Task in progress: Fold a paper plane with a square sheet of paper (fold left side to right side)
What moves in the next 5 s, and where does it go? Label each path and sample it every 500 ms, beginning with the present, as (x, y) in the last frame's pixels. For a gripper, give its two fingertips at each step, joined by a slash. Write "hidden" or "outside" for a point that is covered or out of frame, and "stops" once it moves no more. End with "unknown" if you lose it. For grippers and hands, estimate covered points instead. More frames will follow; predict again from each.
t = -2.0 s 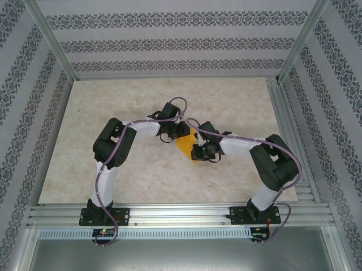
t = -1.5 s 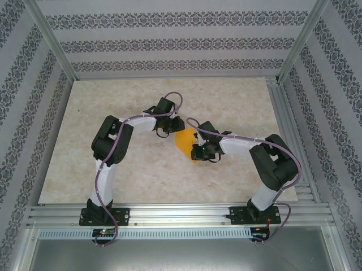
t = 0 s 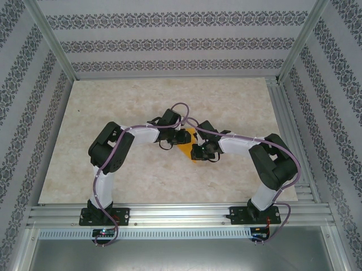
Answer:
orange folded paper: (187, 141) (187, 141) (187, 141) (187, 141) (187, 141) (187, 141) (187, 141) (187, 141) (187, 141) (187, 141) (188, 129)
robot's left gripper: (186, 141)/(190, 140) (186, 141)/(190, 140) (186, 141)/(189, 140) (186, 141)/(189, 140) (186, 140)/(190, 140) (186, 140)/(190, 140) (186, 140)/(190, 140) (186, 140)/(190, 140) (182, 125)/(190, 124) (156, 136)/(166, 133) (152, 138)/(163, 135)
robot's right gripper: (193, 159)/(194, 159) (193, 157)/(195, 157) (190, 158)/(192, 159) (193, 160)/(194, 160) (197, 164)/(198, 164) (190, 151)/(191, 152) (190, 153)/(192, 154) (194, 163)/(195, 164) (203, 153)/(208, 155) (191, 135)/(196, 136) (188, 139)/(190, 139)

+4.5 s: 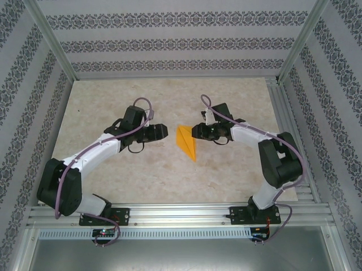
orange folded paper: (187, 141) (188, 129) (189, 117) (184, 117) (180, 119) (180, 119) (181, 117) (181, 117) (183, 117) (192, 122) (197, 138)
robot's left gripper: (156, 135)/(167, 132) (152, 138)/(163, 135) (157, 130)/(167, 126) (174, 113)/(179, 110) (179, 112)/(182, 110) (180, 111)/(181, 111) (180, 110)/(180, 110) (179, 109)/(180, 108) (180, 110)/(181, 109) (150, 116)/(161, 112) (117, 130)/(133, 123)
robot's right gripper: (191, 135)/(196, 136) (188, 139)/(190, 139) (189, 119)/(189, 119) (188, 115)/(188, 115) (184, 119)/(184, 119) (185, 117)/(185, 117) (197, 122)/(203, 122) (186, 133)/(190, 134) (187, 133)/(188, 133) (197, 134)/(197, 134) (204, 149)/(204, 149)

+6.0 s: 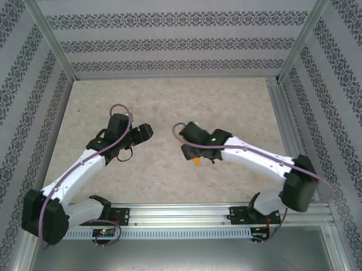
orange folded paper: (191, 143) (191, 142) (190, 141) (189, 140) (190, 144) (191, 147) (190, 147) (190, 152) stops
robot's left gripper: (137, 137)/(150, 131) (172, 142)/(181, 137) (185, 139)/(188, 137) (185, 134)/(185, 134) (185, 138)/(185, 138) (186, 140)/(186, 140) (184, 140)/(185, 140) (165, 137)/(173, 137) (171, 157)/(182, 161) (183, 158)/(194, 164) (180, 159)/(189, 165)
robot's right gripper: (187, 151)/(201, 145) (203, 136)/(219, 139) (211, 136)/(225, 140) (205, 138)/(216, 141) (197, 134)/(202, 136) (196, 135)/(198, 137) (197, 137)/(197, 137) (196, 141)/(196, 141) (200, 143)/(200, 143) stops

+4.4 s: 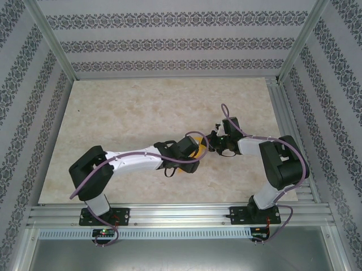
robot's left gripper: (183, 159)/(194, 165) (180, 159)/(190, 165) (181, 161)/(188, 166) (182, 162)/(187, 166) (181, 162)/(187, 166) (181, 162)/(188, 167) (182, 162)/(191, 168) (183, 164)/(189, 168) (184, 165)/(186, 167) (183, 162)/(185, 163) (187, 162)/(188, 163)
robot's right gripper: (200, 144)/(200, 144) (199, 145)/(199, 145) (199, 146)/(199, 146) (199, 146)/(200, 147) (200, 144)/(204, 148) (196, 149)/(199, 154) (196, 149)/(197, 150) (197, 151)/(197, 152) (199, 149)/(201, 151) (207, 145)/(211, 149) (201, 147)/(206, 151)

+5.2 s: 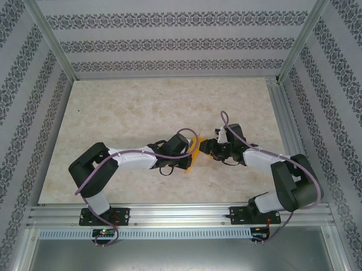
robot's left gripper: (188, 162)/(189, 162) (191, 164)/(192, 164) (193, 163)/(194, 164) (194, 164)/(194, 164) (194, 163)/(195, 163) (194, 163)/(197, 163) (185, 151)/(190, 150) (187, 146)/(191, 145) (189, 149)/(192, 148) (193, 147)/(195, 146) (193, 146)/(193, 146)

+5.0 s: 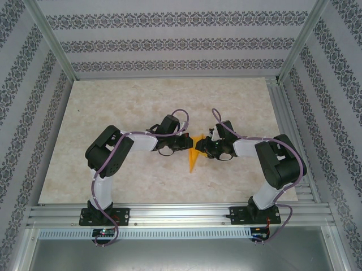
robot's right gripper: (194, 150)/(198, 153) (194, 150)/(198, 153) (194, 149)/(198, 153) (193, 148)/(198, 152) (195, 147)/(197, 149) (193, 143)/(195, 145) (191, 143)/(193, 144) (192, 142)/(193, 144) (196, 145)/(197, 146) (194, 145)/(195, 146) (197, 148)/(198, 149)

